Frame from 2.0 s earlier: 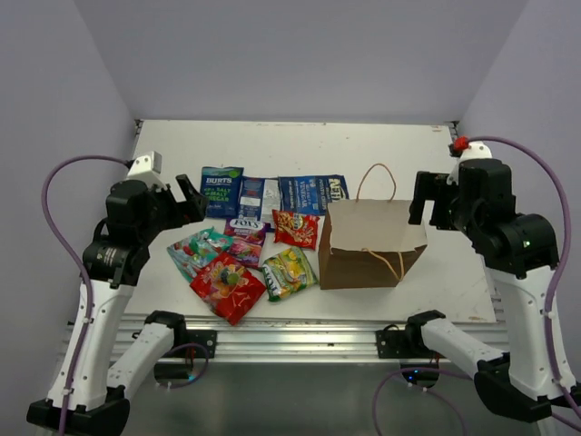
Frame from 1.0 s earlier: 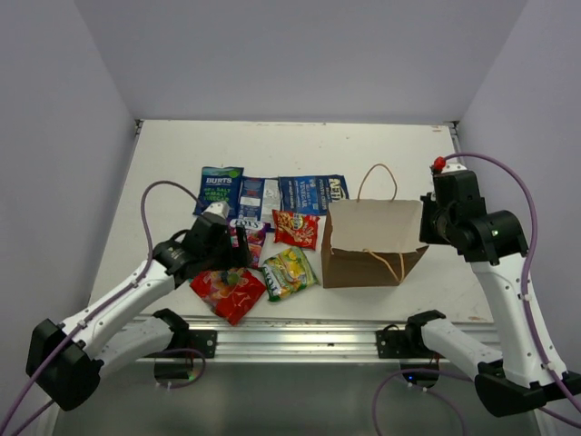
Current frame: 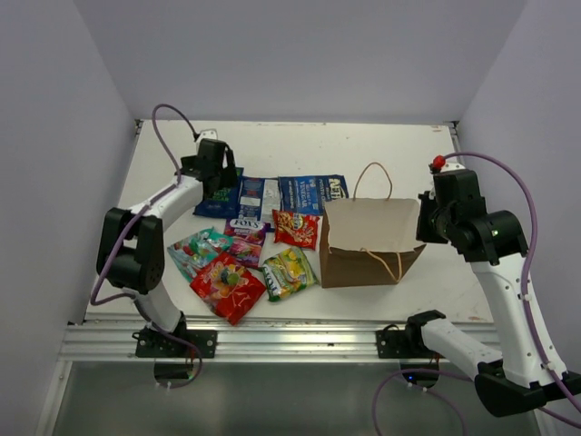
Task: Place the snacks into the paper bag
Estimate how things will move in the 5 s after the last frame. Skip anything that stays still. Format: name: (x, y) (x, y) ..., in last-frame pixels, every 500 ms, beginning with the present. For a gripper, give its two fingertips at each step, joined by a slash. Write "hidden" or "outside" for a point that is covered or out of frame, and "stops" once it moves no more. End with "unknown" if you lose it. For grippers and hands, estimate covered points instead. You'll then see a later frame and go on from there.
brown paper bag: (369, 242) (368, 241) (366, 238) (365, 237) (364, 234) (365, 232) (365, 231) (366, 230) (366, 229) (366, 228) (371, 232)
blue and green Burts chips packet: (219, 192) (219, 190) (239, 151) (365, 194) (363, 217) (360, 231) (359, 234) (359, 233) (359, 232) (360, 233) (361, 245)
large blue Kettle chips packet: (314, 196) (314, 196) (314, 196) (314, 196) (314, 196) (314, 196) (314, 196) (311, 194) (311, 186) (341, 155) (372, 215)
left gripper: (231, 177)/(205, 182) (226, 192)/(220, 193) (235, 162)/(231, 166) (361, 198)/(357, 202) (371, 198)/(360, 225) (311, 123)/(290, 132) (306, 162)/(285, 162) (304, 189)/(289, 189) (297, 185)/(293, 185) (311, 156)/(306, 160) (343, 210)/(340, 215)
right gripper: (418, 237)/(423, 239) (418, 235)/(423, 237) (413, 227)/(418, 229) (410, 225)/(414, 227) (411, 226)/(416, 228) (413, 224)/(417, 226) stops

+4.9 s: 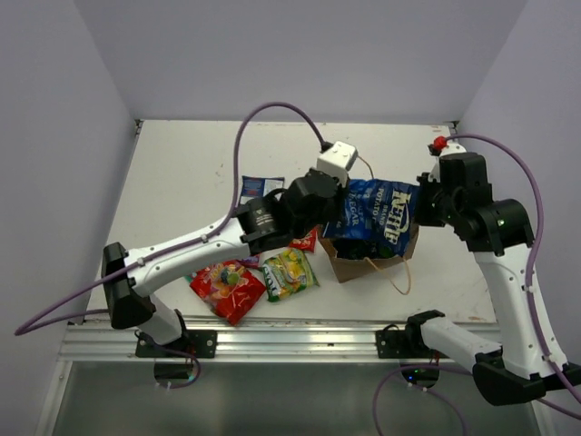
large blue Kettle chips packet: (371, 214) (379, 225) (366, 237) (362, 241) stops
blue and white chips packet: (260, 202) (260, 202) (260, 202) hidden (260, 202) (258, 200) (266, 188) (347, 148) (375, 204) (377, 222) (362, 238)
left gripper: (341, 208)/(338, 213) (359, 224)/(356, 230) (346, 211)/(323, 212) (297, 161)/(240, 156) (264, 198)/(238, 197) (258, 201)/(244, 201) (260, 188)/(256, 189) (337, 146)/(333, 152) (380, 210)/(376, 216) (372, 222)/(355, 227) (320, 178)/(262, 163)

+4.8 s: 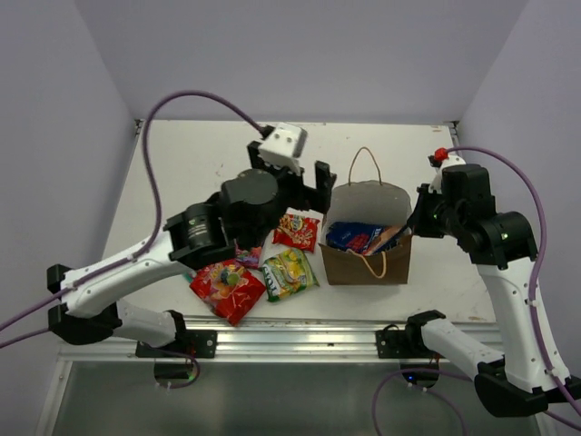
blue and white chips packet: (364, 239) (359, 237) (357, 236) (355, 236) (355, 237) (353, 239) stops
small red snack packet: (296, 232) (296, 232) (287, 229) (351, 180) (370, 212) (364, 235) (363, 235) (363, 235) (363, 235) (369, 240) (373, 244)
purple Fox's candy packet: (244, 243) (244, 243) (244, 243) (244, 243) (244, 243) (244, 243) (244, 244) (266, 222) (334, 169) (352, 209) (360, 243)
left gripper: (325, 165)/(256, 146) (309, 208)/(275, 201) (289, 223)/(280, 223) (343, 169)/(339, 173) (364, 199)/(358, 205) (347, 199)/(297, 179) (292, 230)/(266, 221) (278, 225)/(269, 225) (334, 171)/(330, 176) (342, 195)/(310, 185) (303, 195)/(249, 185)

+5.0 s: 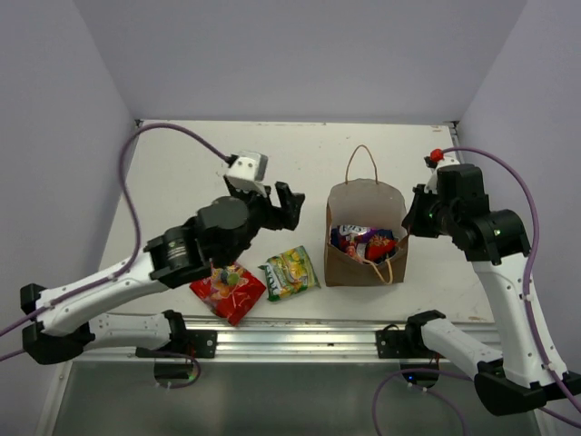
yellow-green candy packet: (290, 273) (291, 275) (283, 256) (359, 194) (357, 228) (357, 230) (357, 230) (357, 231) (357, 235) stops
teal candy packet: hidden (195, 249) (195, 249) (195, 249) (195, 249) (195, 249) (203, 232) (338, 175) (362, 200) (363, 224) (365, 224)
left gripper: (290, 188)/(236, 182) (298, 281)/(286, 276) (292, 259)/(286, 258) (343, 199)/(339, 203) (309, 171)/(248, 165) (242, 222)/(214, 219) (215, 231)/(207, 231) (339, 176)/(335, 181) (334, 181)/(294, 176) (287, 243)/(249, 235) (256, 283)/(233, 281)

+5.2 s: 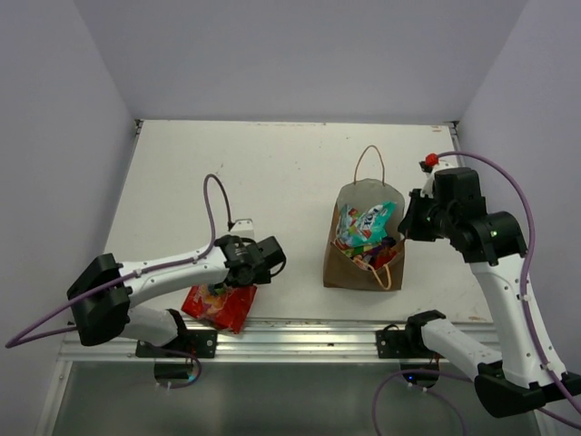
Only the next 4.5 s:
brown paper bag: (365, 236) (365, 237) (365, 237) (365, 237) (365, 237) (365, 237) (358, 235) (345, 232) (301, 233) (295, 235)
teal candy packet: (365, 224) (368, 226) (368, 226) (366, 229) (365, 232) (365, 233) hidden hidden hidden (287, 234)
large red candy packet: (221, 301) (220, 301) (249, 275) (349, 216) (376, 220) (377, 224) (371, 222) (359, 217) (308, 217) (302, 223)
left gripper: (251, 283)/(226, 283) (240, 299)/(220, 295) (258, 273)/(252, 272) (351, 216)/(346, 218) (385, 210)/(354, 194) (381, 202)/(327, 177) (353, 211)/(314, 197) (323, 230)/(317, 228) (275, 237)/(271, 236) (267, 176)/(213, 190)
right gripper: (399, 229)/(403, 233) (395, 226)/(399, 230) (395, 226)/(399, 230) (398, 227)/(402, 231) (403, 229)/(407, 233) (405, 230)/(409, 233) (399, 227)/(403, 231) (388, 223)/(392, 227) (338, 217)/(343, 220) (337, 195)/(347, 205)

